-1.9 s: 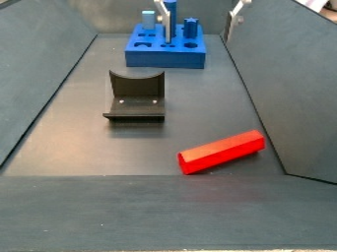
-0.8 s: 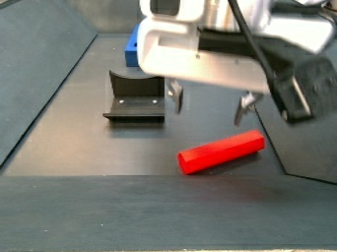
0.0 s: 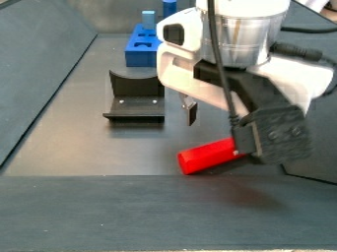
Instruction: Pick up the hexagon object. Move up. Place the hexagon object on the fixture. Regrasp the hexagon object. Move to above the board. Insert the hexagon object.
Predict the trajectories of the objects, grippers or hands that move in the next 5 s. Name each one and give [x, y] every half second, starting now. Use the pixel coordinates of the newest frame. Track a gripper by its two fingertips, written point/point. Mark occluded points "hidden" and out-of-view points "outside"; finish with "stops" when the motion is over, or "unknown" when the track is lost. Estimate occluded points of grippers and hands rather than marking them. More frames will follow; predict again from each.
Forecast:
red hexagonal peg: [221, 152] [221, 152] [221, 152] [221, 151] [219, 146] [218, 143] [216, 136] [219, 122] [221, 104] [222, 84] [214, 62]
gripper: [193, 124]/[237, 144] [181, 140]/[219, 167] [180, 140]/[212, 170] [187, 139]/[217, 168] [194, 145]/[207, 158] [193, 143]/[207, 156] [192, 140]/[205, 152] [194, 127]/[209, 140] [195, 110]/[211, 124] [198, 91]/[215, 105] [202, 68]/[221, 81]

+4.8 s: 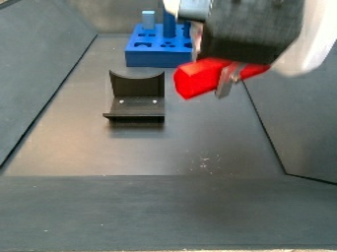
red hexagonal peg: [223, 71] [201, 49] [179, 27] [160, 10] [152, 11] [143, 13] [135, 15] [138, 28] [138, 51] [137, 74] [138, 77]
gripper: [200, 78]/[218, 92] [190, 53]/[210, 64] [163, 29]/[183, 36] [151, 15]/[171, 19] [143, 17]/[162, 19] [130, 24]/[150, 26] [124, 23]/[145, 23] [129, 37]/[148, 37] [128, 69]/[146, 68] [121, 87]/[151, 87] [114, 72]/[153, 72]

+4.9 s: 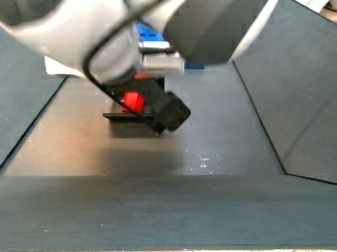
gripper: [115, 76]/[153, 76] [110, 53]/[152, 54] [106, 22]/[149, 21] outside outside outside outside outside outside [111, 1]/outside [115, 33]/[156, 29]

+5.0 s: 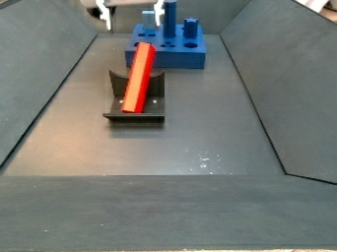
red hexagonal peg: [138, 78] [138, 78] [139, 75] [143, 59] [143, 39] [146, 23] [152, 10] [166, 3] hidden hidden [189, 3]
gripper: [115, 33]/[156, 29] [118, 54]/[156, 51] [130, 60]/[146, 59] [131, 43]/[149, 40] [130, 17]/[151, 16] outside outside outside outside outside outside

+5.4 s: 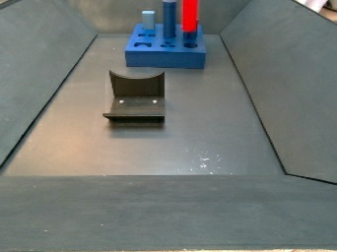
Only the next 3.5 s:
red hexagonal peg: [190, 8] [195, 19] [196, 22] [196, 23] [196, 23] [196, 21] [194, 21] [192, 24]
gripper: outside [190, 1]/[202, 2] [190, 0]/[202, 2] [190, 0]/[202, 2] [190, 0]/[202, 2] outside outside/[200, 1] [187, 0]/[199, 3]

